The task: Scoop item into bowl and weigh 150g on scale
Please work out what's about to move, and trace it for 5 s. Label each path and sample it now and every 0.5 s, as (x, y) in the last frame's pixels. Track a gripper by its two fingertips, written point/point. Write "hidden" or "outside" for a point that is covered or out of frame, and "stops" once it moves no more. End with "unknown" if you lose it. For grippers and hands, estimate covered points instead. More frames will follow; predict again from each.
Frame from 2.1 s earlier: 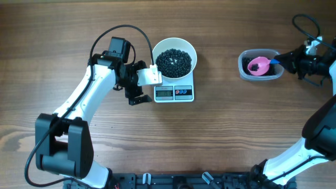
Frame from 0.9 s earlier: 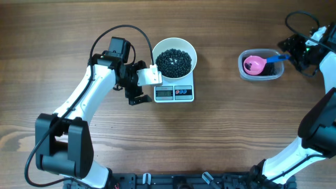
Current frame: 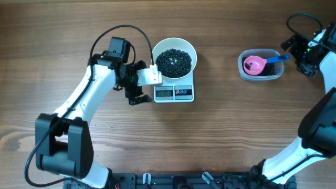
robot's right gripper: (282, 45)/(297, 62) (282, 45)/(297, 62) (282, 45)/(297, 62) (282, 45)/(297, 62) (282, 45)/(297, 62) (288, 35)/(305, 53) (328, 14)/outside outside (320, 40)/outside (296, 64)/(328, 69) (277, 93)/(312, 91)

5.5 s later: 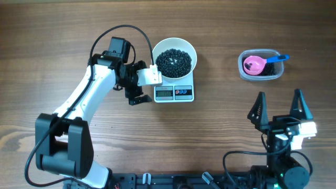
robot's left gripper: (148, 75)/(150, 99) (148, 75)/(150, 99) (148, 75)/(150, 99) (148, 75)/(150, 99) (148, 75)/(150, 99) (148, 75)/(150, 99) (148, 75)/(150, 99) (148, 75)/(150, 99) (150, 75)/(152, 99) (162, 52)/(180, 66) (147, 49)/(171, 55)
robot's right gripper: (262, 93)/(296, 90) (256, 91)/(288, 90) (251, 94)/(279, 97) (247, 95)/(277, 96) stops

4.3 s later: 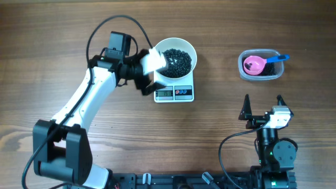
robot's left gripper: (157, 61)/(165, 84) (160, 60)/(182, 67) (154, 65)/(179, 63) (154, 78)/(179, 76) (117, 48)/(144, 41) (102, 49)/(127, 44) (93, 77)/(114, 75) (83, 96)/(100, 92) (94, 100)/(120, 99) stops

